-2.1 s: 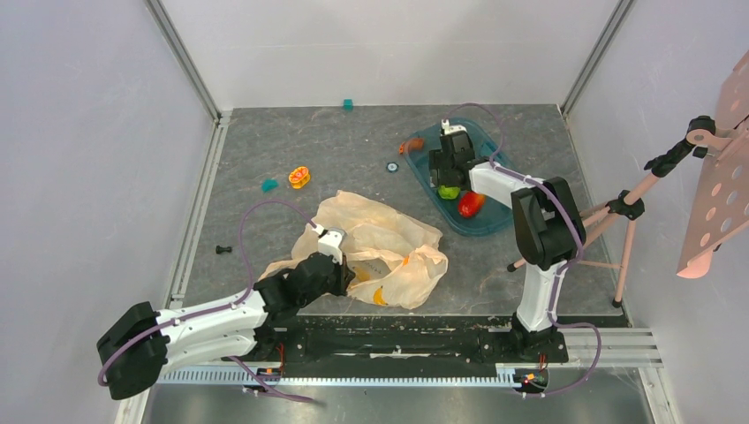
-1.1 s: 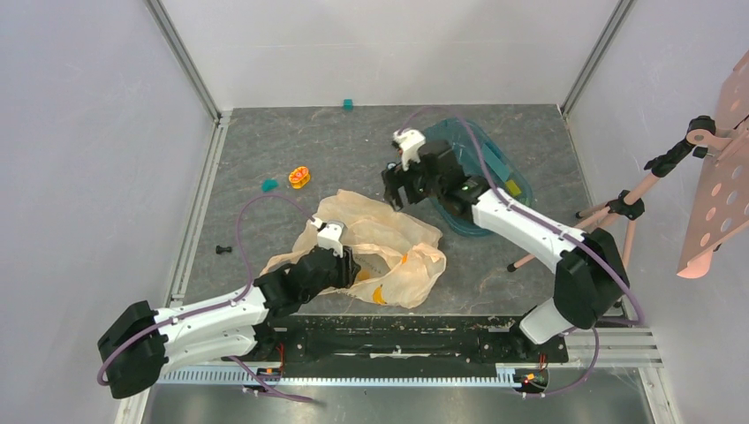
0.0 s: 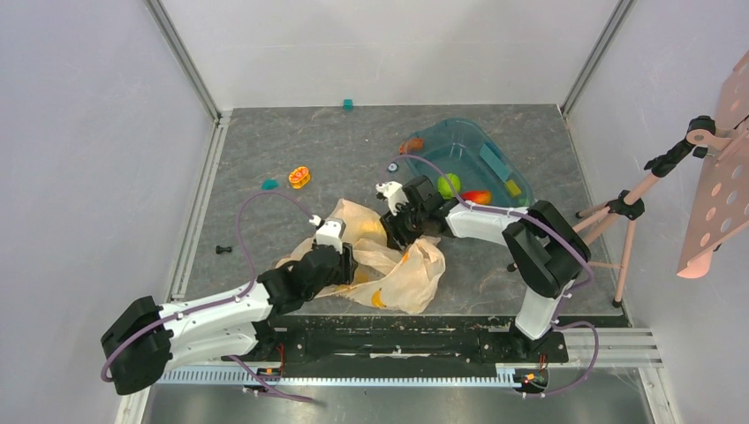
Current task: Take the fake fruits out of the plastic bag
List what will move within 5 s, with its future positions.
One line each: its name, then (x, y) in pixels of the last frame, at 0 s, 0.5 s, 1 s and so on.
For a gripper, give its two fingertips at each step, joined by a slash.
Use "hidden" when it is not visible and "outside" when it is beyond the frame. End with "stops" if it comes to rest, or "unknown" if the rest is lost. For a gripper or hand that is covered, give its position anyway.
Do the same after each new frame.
translucent peach plastic bag: (372, 258) (369, 259) (367, 259) (362, 257) (349, 254) (345, 254) (343, 253) (348, 253) (352, 256) (354, 261) (360, 263)
yellow banana bunch: (367, 230) (362, 232) (362, 232) hidden hidden (339, 241) hidden hidden hidden hidden hidden
robot's left gripper: (341, 259)/(356, 262) (352, 267)/(362, 270) (350, 277)/(355, 279) (350, 275)/(353, 276) (348, 269)/(352, 270) (331, 245)/(343, 249) (332, 234)/(358, 250) (353, 231)/(374, 252) (364, 239)/(381, 263) (370, 251)/(384, 279) (374, 242)/(389, 272)
robot's right gripper: (389, 245)/(398, 235) (377, 239)/(395, 223) (370, 250)/(381, 220) (376, 274)/(383, 249) (366, 244)/(366, 244) (358, 237)/(358, 237) (361, 243)/(361, 243) (373, 253)/(383, 235) (404, 207)/(416, 202) (404, 232)/(409, 231) (378, 236)/(381, 232)

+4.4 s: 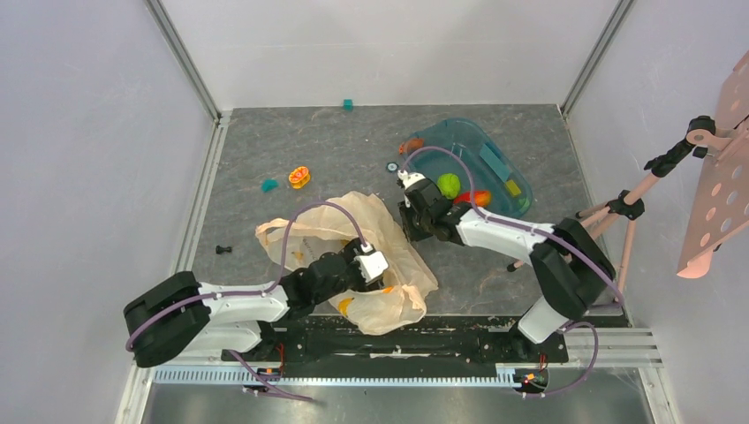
translucent peach plastic bag: (353, 261) (359, 263) (365, 264) (366, 267) (363, 265) (366, 262) (370, 262) (372, 262) (371, 256) (372, 247) (370, 249)
yellow banana bunch: hidden hidden (353, 253) (353, 255) (353, 257) (358, 258) (363, 259) (366, 258) (366, 253) (366, 243) (366, 241)
robot's left gripper: (369, 250)/(383, 277) (373, 244)/(387, 274) (377, 240)/(390, 271) (378, 242)/(389, 275) (372, 235)/(382, 265) (377, 233)/(385, 263) (383, 244)/(385, 253) (383, 242)/(383, 242) (372, 227)/(384, 249) (360, 213)/(386, 229) (347, 233)/(376, 239)
robot's right gripper: (406, 233)/(411, 231) (379, 234)/(383, 230) (380, 242)/(383, 238) (382, 247)/(385, 243) (384, 255)/(386, 251) (387, 257)/(389, 254) (396, 235)/(399, 232) (409, 221)/(413, 217) (412, 222)/(416, 218) (411, 226)/(415, 222) (407, 230)/(411, 227)

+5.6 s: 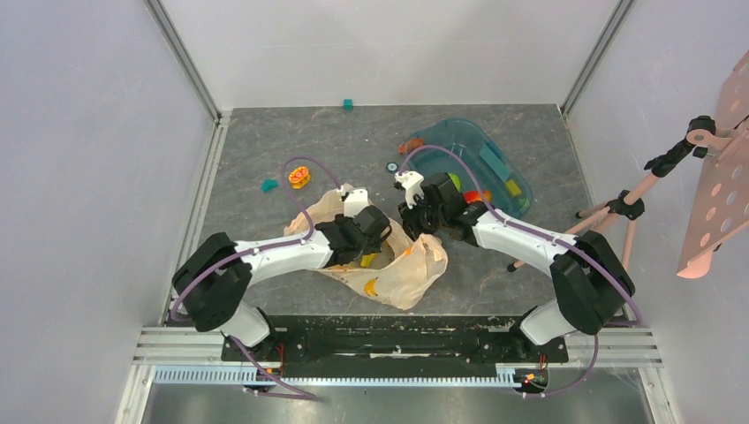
translucent peach plastic bag: (371, 248) (371, 245) (374, 240) (368, 229) (370, 234) (367, 238) stops
yellow banana bunch: (366, 241) (362, 235) (369, 234) (374, 255) (376, 244) (429, 195) (468, 169) stops
robot's left gripper: (354, 242)/(374, 240) (357, 238)/(368, 237) (365, 237)/(376, 237) (370, 263)/(378, 262) (370, 256)/(378, 256) (423, 202)/(433, 203) (466, 172)/(476, 172) (463, 171)/(473, 170) (459, 173)/(474, 173) (453, 163)/(474, 162) (383, 151)/(407, 149)
robot's right gripper: (402, 233)/(406, 230) (405, 233)/(409, 230) (415, 218)/(419, 215) (417, 215)/(423, 212) (426, 202)/(437, 198) (476, 185)/(501, 185) (496, 198)/(521, 200) (496, 203)/(522, 205) (494, 204)/(523, 205) (483, 208)/(516, 207) (436, 243)/(463, 235)

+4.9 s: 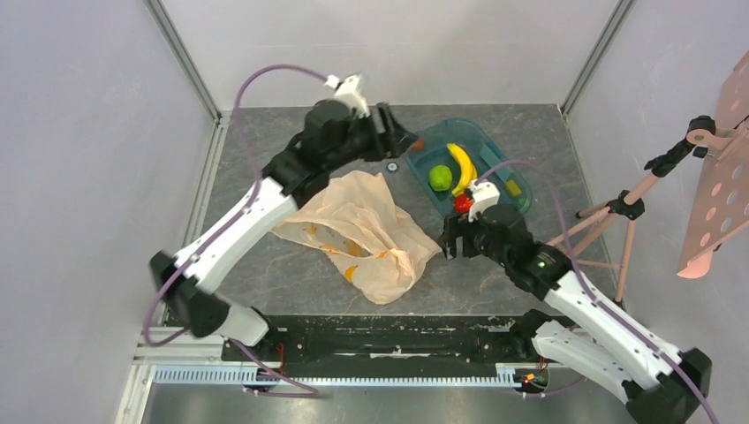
translucent peach plastic bag: (364, 237) (364, 237) (364, 235) (372, 216) (381, 213) (379, 225) stops
robot's left gripper: (394, 141)/(418, 138) (337, 203)/(364, 201) (330, 209)/(358, 207) (311, 207)/(341, 204) (295, 206)/(326, 202) (300, 219)/(330, 216) (313, 250)/(335, 248) (324, 231)/(352, 232) (335, 212)/(364, 216) (336, 203)/(362, 206) (342, 201)/(359, 202)
robot's right gripper: (438, 238)/(465, 229) (415, 246)/(440, 244) (418, 253)/(420, 253) (410, 215)/(410, 215) (412, 211)/(412, 211) (418, 242)/(418, 242) (417, 242)/(418, 242) (416, 242)/(417, 242) stops

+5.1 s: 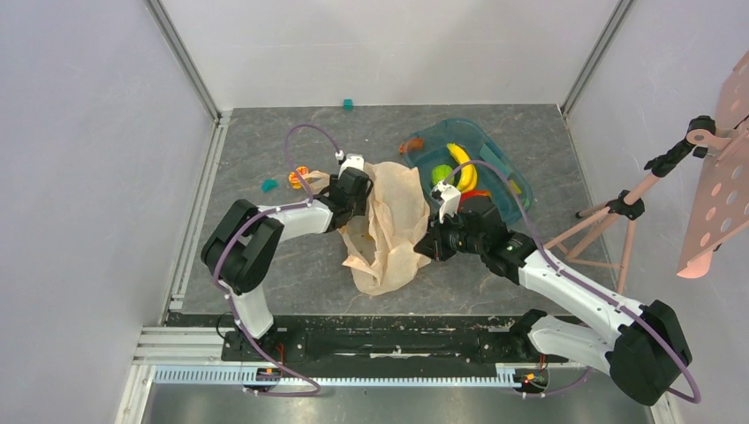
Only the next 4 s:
translucent peach plastic bag: (380, 226) (372, 219) (342, 207) (335, 203) stops
small dark red fruit: hidden hidden hidden hidden (367, 157) hidden hidden (425, 169) (425, 169)
robot's left gripper: (341, 201)/(358, 202) (325, 203)/(343, 203) (291, 185)/(311, 183) (321, 173)/(340, 173) (379, 154)/(396, 156) (431, 149)/(447, 152) (428, 158)/(443, 162) (422, 157)/(443, 164) (416, 148)/(444, 157)
robot's right gripper: (414, 248)/(415, 248) (413, 248)/(414, 248) (368, 234)/(370, 233) (393, 199)/(421, 188) (458, 190)/(495, 189) (472, 201)/(510, 201) stops

